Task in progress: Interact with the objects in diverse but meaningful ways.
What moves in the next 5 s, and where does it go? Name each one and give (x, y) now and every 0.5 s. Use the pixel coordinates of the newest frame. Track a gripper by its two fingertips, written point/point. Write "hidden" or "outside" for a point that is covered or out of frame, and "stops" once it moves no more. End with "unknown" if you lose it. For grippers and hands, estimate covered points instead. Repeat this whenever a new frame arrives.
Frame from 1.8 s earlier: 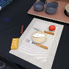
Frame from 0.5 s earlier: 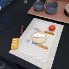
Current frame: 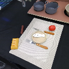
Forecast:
brown sausage: (22, 30) (22, 30) (22, 30) (22, 30) (22, 30) (22, 30) (22, 30) (23, 30) (24, 28) (29, 23) (35, 20)
gripper: (24, 3)/outside (22, 8)/(28, 3) (20, 15)/(27, 10) (18, 21)/(25, 16) (18, 24)/(25, 20) (17, 27)/(25, 24) (17, 30)/(25, 27) (19, 30)/(24, 28) (23, 28)/(24, 27) (27, 21)/(29, 21) (33, 20)/(34, 20)

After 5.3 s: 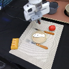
brown sausage: (38, 20) (41, 20) (39, 23) stops
gripper: (36, 20)/(38, 20) (40, 20)/(41, 19) (38, 22)/(40, 21) (36, 23)/(43, 20) (40, 18)/(49, 15) (44, 16)/(54, 13) (46, 15)/(56, 12) (45, 16)/(55, 14) (45, 18)/(53, 14) (47, 20)/(52, 14) (49, 22)/(51, 16)

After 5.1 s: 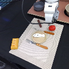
red tomato: (52, 28) (52, 28) (52, 28) (52, 28) (52, 29) (52, 29) (51, 27) (48, 24) (42, 24) (37, 25) (32, 28)
gripper: (49, 23)/(51, 16) (51, 25)/(50, 18) (51, 28)/(51, 21) (52, 30)/(52, 24) (53, 31)/(52, 26) (53, 30)/(52, 27) (54, 28)/(53, 24) (49, 26)/(49, 22) (43, 25)/(43, 21) (37, 26)/(38, 22) (31, 29)/(33, 25)

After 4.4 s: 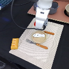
red tomato: (37, 24) (33, 28) (29, 31) (27, 32) (27, 32) hidden (27, 32) (27, 32) (27, 32) (27, 32) hidden
yellow bread loaf: (15, 44) (15, 44) (15, 44) (15, 44) (15, 44) (15, 44) (15, 44) (15, 44) (15, 44) (15, 44) (18, 43)
gripper: (38, 26)/(39, 22) (32, 28)/(34, 24) (28, 32)/(30, 28) (26, 33)/(28, 29) (26, 34)/(29, 28) (22, 35)/(27, 28) (14, 35)/(24, 31) (10, 38)/(21, 35) (8, 42)/(19, 40) (8, 44)/(19, 42) (12, 44)/(18, 43)

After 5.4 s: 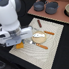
yellow bread loaf: (20, 43) (29, 39) (36, 36) (43, 32) (48, 29) (49, 29) (50, 27) (50, 26) stops
gripper: (15, 43)/(22, 41) (24, 40)/(31, 37) (33, 37)/(39, 34) (40, 33)/(46, 30) (46, 29)/(50, 26) (47, 29)/(51, 26) (48, 27)/(51, 24) (49, 26)/(52, 23) (51, 24)/(56, 19) (53, 19)/(58, 14) (54, 21)/(55, 15)

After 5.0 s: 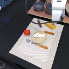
white toy fish: (39, 35) (39, 35) (39, 35) (39, 35) (39, 35) (39, 35) (39, 35) (39, 35) (39, 36) (39, 36) (41, 36)
gripper: (54, 21)/(55, 15) (52, 24)/(50, 17) (47, 28)/(46, 21) (45, 29)/(44, 22) (43, 32)/(42, 24) (40, 35)/(40, 27) (40, 37)/(39, 29) (40, 37)/(39, 29) (40, 36)/(40, 32) (40, 36)/(40, 33) (43, 35)/(43, 33)

